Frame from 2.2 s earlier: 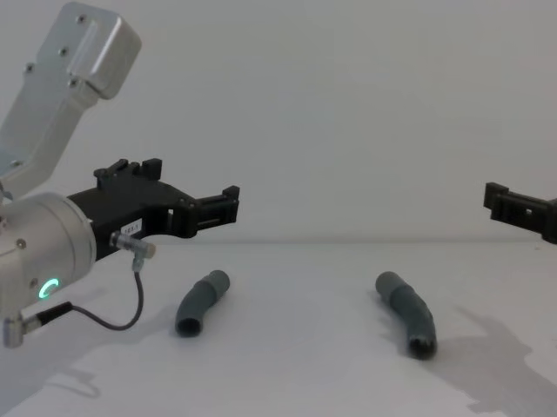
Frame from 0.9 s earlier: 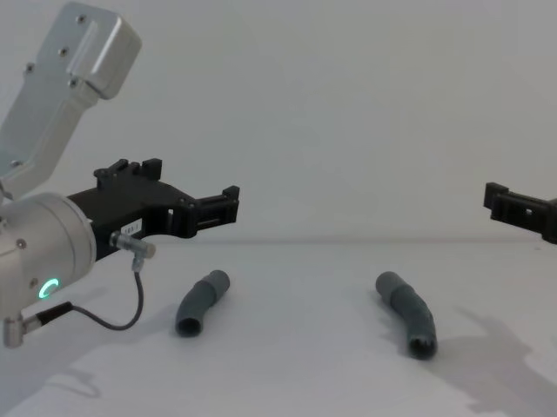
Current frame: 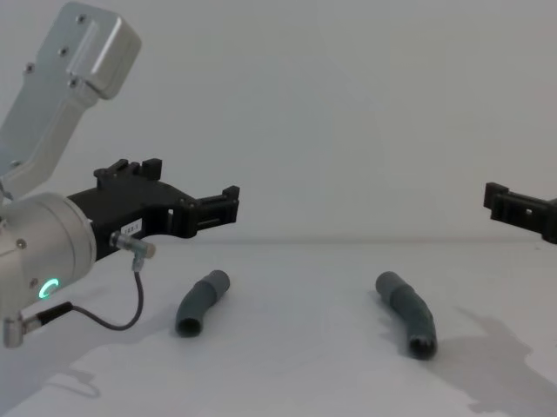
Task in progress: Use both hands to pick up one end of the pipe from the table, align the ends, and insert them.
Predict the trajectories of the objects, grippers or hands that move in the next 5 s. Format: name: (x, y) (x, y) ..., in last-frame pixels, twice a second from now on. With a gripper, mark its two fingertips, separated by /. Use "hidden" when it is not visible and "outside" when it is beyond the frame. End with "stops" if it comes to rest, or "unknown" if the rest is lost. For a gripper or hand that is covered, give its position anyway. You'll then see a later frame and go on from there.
robot's left gripper: (160, 165)/(232, 194) (160, 165)/(232, 194) (160, 165)/(232, 194) (162, 173)/(232, 203) (166, 192)/(234, 215) (163, 206)/(235, 225) (148, 230)/(220, 252) (147, 246)/(216, 265) (163, 266)/(229, 282) (177, 277)/(242, 292) (175, 282)/(240, 297)

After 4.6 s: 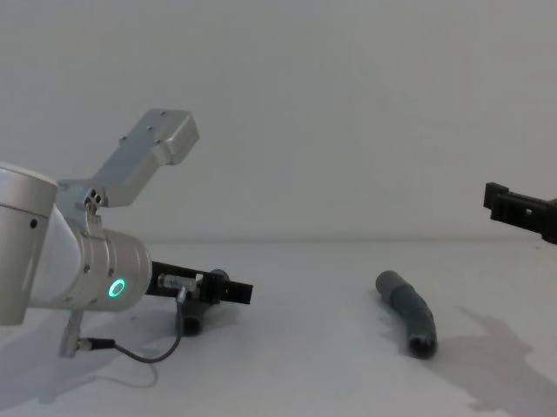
robot's left gripper: (178, 279)/(243, 294) (175, 282)/(239, 297) (175, 281)/(233, 295) (189, 284)/(217, 291) stops
robot's right gripper: (488, 191)/outside (488, 191)/outside (488, 191)/outside (488, 191)/outside (488, 191)/outside (482, 193)/outside (438, 195)/(511, 181) (384, 218)/(452, 203) (370, 252)/(437, 236) (369, 282)/(434, 264) (370, 302)/(434, 285)

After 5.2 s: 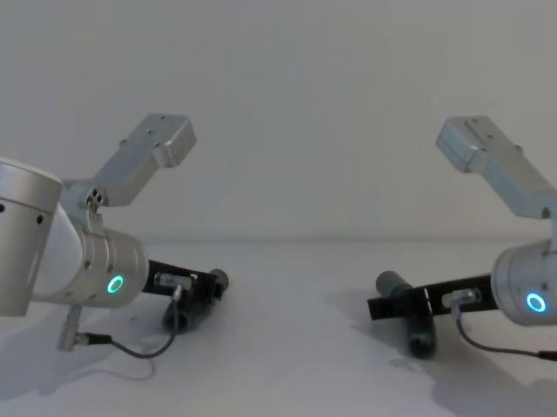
gray hose with white connector: (198, 300) (198, 300) (198, 300) (200, 295) (228, 244) (259, 200) (273, 200) (272, 203) (281, 206) (287, 223) (290, 235)
gray hose with socket end: (410, 312) (411, 310) (411, 307) (412, 307) (412, 307) (424, 307) (467, 285) (496, 279) (510, 270) (516, 259) (520, 256)
robot's left gripper: (192, 285)/(213, 290) (192, 285)/(213, 290) (192, 285)/(213, 290) (195, 280)/(216, 285) (226, 230)/(247, 235) (260, 187)/(279, 195) (282, 187)/(298, 198) (281, 190)/(295, 204) (293, 189)/(306, 205) (301, 208)/(312, 226) (304, 223)/(313, 243)
robot's right gripper: (372, 307)/(435, 291) (380, 310)/(428, 298) (396, 306)/(415, 302) (397, 307)/(414, 303) (397, 307)/(414, 303) (407, 303)/(423, 298) (445, 280)/(461, 270) (475, 275)/(488, 260) (484, 274)/(492, 256) (487, 265)/(492, 245) (497, 263)/(500, 242)

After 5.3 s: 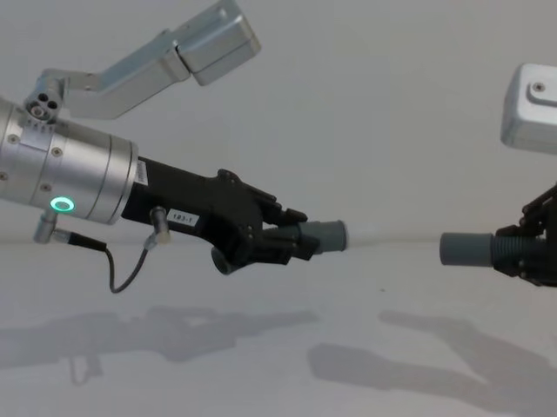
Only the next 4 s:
gray hose with socket end: (523, 256) (512, 248) (498, 245) (486, 243) (470, 239) (460, 234) (456, 232) (451, 230) (450, 228)
robot's right gripper: (498, 264)/(499, 242) (484, 257)/(482, 234) (471, 256)/(468, 232) (457, 255)/(454, 231) (441, 248)/(438, 225) (426, 244)/(423, 221) (419, 242)/(416, 220) (416, 240)/(413, 217) (415, 238)/(412, 216)

